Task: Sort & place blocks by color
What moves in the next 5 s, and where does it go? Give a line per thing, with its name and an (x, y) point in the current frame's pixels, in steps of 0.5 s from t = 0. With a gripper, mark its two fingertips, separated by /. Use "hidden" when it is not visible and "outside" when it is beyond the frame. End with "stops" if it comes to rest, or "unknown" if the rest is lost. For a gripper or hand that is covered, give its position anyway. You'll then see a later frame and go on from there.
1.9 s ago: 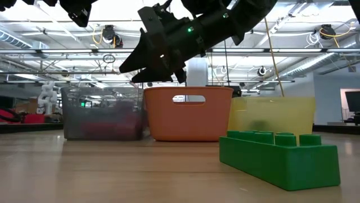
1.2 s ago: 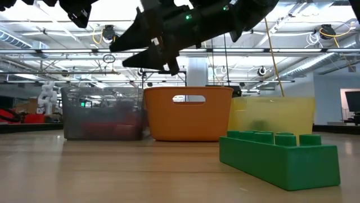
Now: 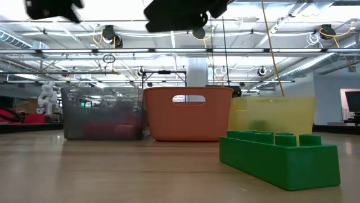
green toy brick: hidden hidden hidden hidden hidden hidden hidden (97, 66) (213, 27) (236, 60) (254, 130)
robot's left gripper: (81, 22)/(83, 9) outside outside outside outside outside outside (94, 85)/(85, 83) (211, 43)/(217, 35) (227, 71)/(236, 65) (231, 62)/(246, 49)
robot's right gripper: (146, 20)/(148, 32) (166, 13)/(164, 23) (166, 42)/(167, 48) (170, 26)/(170, 35) (173, 23)/(173, 33) (174, 24)/(173, 34) (176, 28)/(175, 36) outside outside outside outside

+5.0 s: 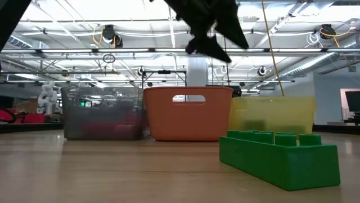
green toy brick: (280, 160) (280, 160) (280, 160) (280, 160) (280, 160) (280, 160) (280, 160) (282, 160) (271, 154) (242, 92) (238, 23)
robot's left gripper: (231, 62)/(246, 49) (200, 1)/outside outside outside outside outside outside outside outside (110, 2)/outside (111, 2)/outside
robot's right gripper: outside outside outside outside (197, 8)/(203, 26) (217, 15)/(226, 50) (241, 55)/(275, 90) (248, 152)/(285, 167) (268, 171)/(279, 173) (198, 38)/(209, 57) (238, 22)/(245, 30)

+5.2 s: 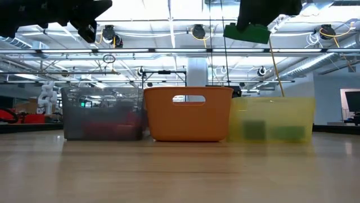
green toy brick: (247, 33) (263, 82) (258, 122) (263, 130) stops
robot's left gripper: (111, 1)/outside (111, 1)/outside (111, 6)/outside (111, 13)/(104, 5) (111, 17)/(105, 9) (114, 44)/(111, 38) (116, 51)/(115, 45) (116, 51)/(115, 46) (95, 48)/(94, 48) (92, 54)/(92, 54) (87, 62)/(87, 62)
robot's right gripper: (242, 33)/(248, 39) (258, 78)/(264, 79) (247, 90)/(257, 91) (252, 89)/(261, 90) (226, 59)/(232, 67) (210, 47)/(214, 48) (200, 73)/(200, 72) (198, 40)/(198, 40) (243, 42)/(243, 42) (268, 43)/(268, 43) (279, 50)/(279, 50)

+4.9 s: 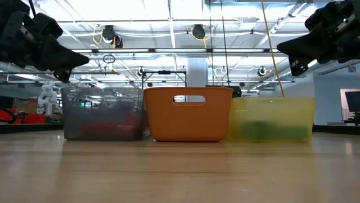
robot's left gripper: (88, 60)/(88, 60) (87, 65)/(87, 65) (89, 76)/(89, 76) (82, 55)/(82, 55) (81, 46)/(79, 45) stops
robot's right gripper: (277, 47)/(277, 47) (282, 59)/(282, 59) stops

